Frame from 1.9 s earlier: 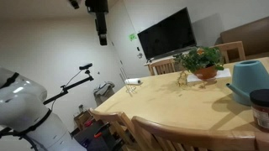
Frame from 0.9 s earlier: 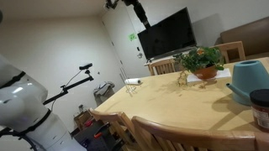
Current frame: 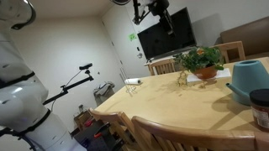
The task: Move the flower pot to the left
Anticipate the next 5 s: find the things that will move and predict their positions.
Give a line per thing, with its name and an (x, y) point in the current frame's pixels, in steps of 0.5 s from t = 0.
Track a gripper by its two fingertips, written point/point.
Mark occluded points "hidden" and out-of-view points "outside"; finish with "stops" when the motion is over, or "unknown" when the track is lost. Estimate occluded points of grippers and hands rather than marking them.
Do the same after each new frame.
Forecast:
gripper: (174, 36)/(173, 29) (180, 42)/(180, 34) (194, 53)/(195, 44) (204, 57)/(204, 48) (204, 58)/(204, 50) (200, 68)/(198, 60) (202, 67)/(199, 59) (205, 67)/(203, 60) (207, 68)/(205, 62) (206, 70)/(204, 63) (206, 71)/(203, 65)

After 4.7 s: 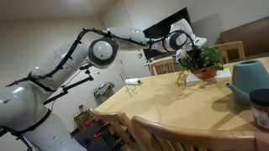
gripper: (205, 71)/(203, 65) (207, 72)/(204, 65) (208, 74)/(205, 67) (209, 75)/(206, 68) (209, 75)/(206, 69) (208, 72)/(207, 70) (207, 70)/(207, 70) (205, 66)/(205, 66) (204, 63)/(204, 63) (204, 64)/(204, 64) (203, 67)/(203, 67)

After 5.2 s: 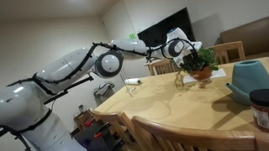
terracotta pot with green plant: (197, 64) (193, 64) (189, 64) (188, 65) (188, 65) (187, 65) (187, 66) (186, 66) (183, 68) (178, 69) (174, 70)
white paper sheet: (204, 76) (200, 76) (197, 76) (196, 76) (196, 77) (195, 77) (195, 77) (193, 78) (190, 79) (185, 80) (181, 82)
gripper: (202, 70)/(202, 70) (199, 70)/(198, 70) (195, 70)/(195, 70) (194, 70)/(194, 70) (194, 71)/(193, 71) (193, 71)/(193, 71) (193, 71)/(193, 71) (192, 71)/(192, 71) (189, 73)/(189, 73) (185, 74)/(184, 74) (179, 76)/(179, 76)

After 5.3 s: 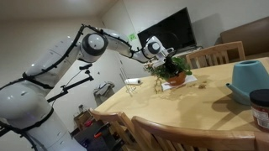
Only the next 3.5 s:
gripper: (178, 76)/(178, 76) (181, 77)/(177, 78) (185, 78)/(176, 77) (186, 73)/(176, 70) (187, 66)/(177, 65) (199, 65)/(189, 62) (191, 70)/(182, 69) (179, 66)/(171, 68)

